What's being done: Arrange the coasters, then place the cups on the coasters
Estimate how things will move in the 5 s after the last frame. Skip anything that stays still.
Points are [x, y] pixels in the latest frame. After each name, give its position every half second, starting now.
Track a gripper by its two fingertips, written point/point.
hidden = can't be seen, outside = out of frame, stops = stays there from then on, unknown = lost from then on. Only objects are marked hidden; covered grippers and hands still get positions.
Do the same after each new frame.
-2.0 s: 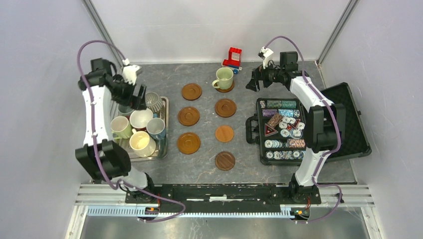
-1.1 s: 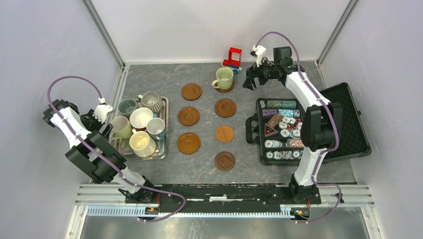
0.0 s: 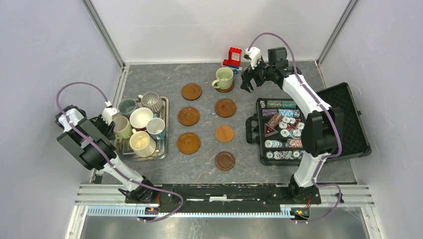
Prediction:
light green mug: [122, 127] [122, 127] [127, 100] [159, 78] [204, 87] [227, 97] [227, 100] stops
robot's left gripper: [113, 135]/[115, 138] [114, 137]/[115, 138] [108, 122]/[109, 123] [151, 87]/[153, 88] [202, 98]/[204, 100] [219, 107]/[220, 108] [219, 108]/[221, 109] [219, 110]/[220, 111] [217, 108]/[222, 114] [202, 103]/[214, 113] [149, 95]/[164, 100]
robot's right gripper: [241, 87]/[252, 75] [241, 87]/[252, 75] [239, 88]/[249, 76] [245, 84]/[255, 74] [254, 86]/[266, 78] stops

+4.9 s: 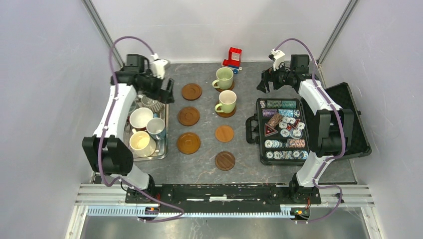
robot's left gripper: [159, 95]/[173, 101] [107, 109]/[123, 112] [109, 121]/[118, 125] [117, 117]/[124, 121] [120, 118]/[122, 119] [117, 113]/[120, 114] [114, 101]/[117, 102] [120, 107]/[122, 108] [121, 109]/[124, 110] [115, 118]/[122, 119] [117, 116]/[126, 118]
robot's right gripper: [257, 88]/[269, 80] [247, 83]/[258, 73] [247, 85]/[258, 74] [249, 85]/[260, 74] [250, 83]/[262, 72] [250, 84]/[261, 72] [250, 89]/[260, 78] [249, 90]/[260, 79] [249, 90]/[260, 79] [249, 88]/[260, 77] [249, 87]/[260, 76]

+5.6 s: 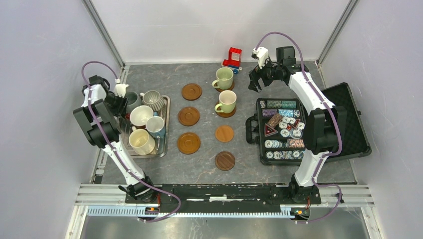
grey-green mug: [132, 102] [132, 101] [132, 101] [130, 100] [129, 100] [130, 101] [130, 101] [130, 100] [127, 98] [122, 84] [153, 64]
robot's left gripper: [120, 116]/[126, 118] [119, 112]/[126, 114] [122, 112]/[125, 113] [120, 107]/[123, 108] [119, 106]/[122, 107] [122, 113]/[125, 114] [119, 111]/[126, 113] [122, 110]/[125, 111] [123, 109]/[125, 109] [121, 96]/[123, 96] [141, 66]/[144, 67]

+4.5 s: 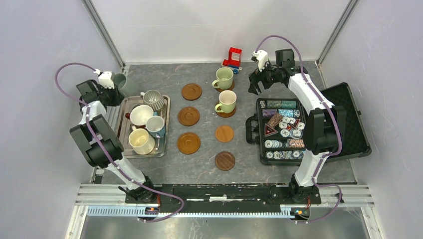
grey-green mug: [122, 85] [153, 64] [174, 64] [187, 78] [190, 85] stops
robot's left gripper: [121, 96]/[123, 96] [140, 66]/[143, 67] [179, 77]/[181, 79] [182, 87]/[184, 89] [183, 91]/[184, 93] [182, 93]/[184, 95] [182, 92]/[184, 94] [181, 92]/[185, 97] [181, 94]/[183, 97] [181, 94]/[184, 97] [179, 94]/[185, 102]

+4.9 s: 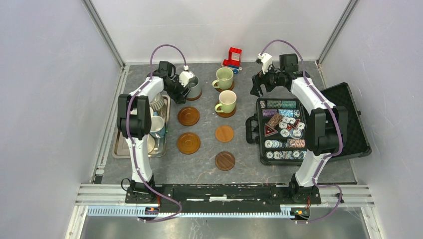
red cup with white interior: [141, 117] [141, 117] [141, 117] [141, 117] [141, 116] [140, 114] [137, 109] [134, 105] [142, 91] [169, 90] [187, 104]
robot's left gripper: [179, 94]/[186, 102] [146, 80]/[156, 89] [115, 103]/[124, 111] [123, 109]/[127, 119] [128, 116]/[130, 121] [127, 121]/[130, 127] [131, 122]/[133, 126] [128, 124]/[129, 126] [123, 104]/[125, 106] [167, 103]/[169, 105] [175, 117]/[177, 119]

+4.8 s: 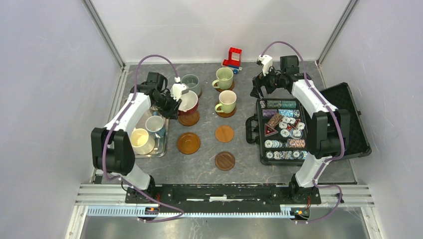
red cup with white interior: [187, 102] [187, 107] [188, 111] stops
robot's left gripper: [175, 116]/[177, 118] [176, 120]/[178, 121] [176, 123]/[178, 125] [174, 120]/[179, 126] [159, 101]/[168, 110] [142, 99]/[149, 107] [122, 117]/[126, 128] [131, 125]/[129, 139] [133, 126]/[130, 141] [133, 104]/[131, 119] [156, 95]/[156, 107]

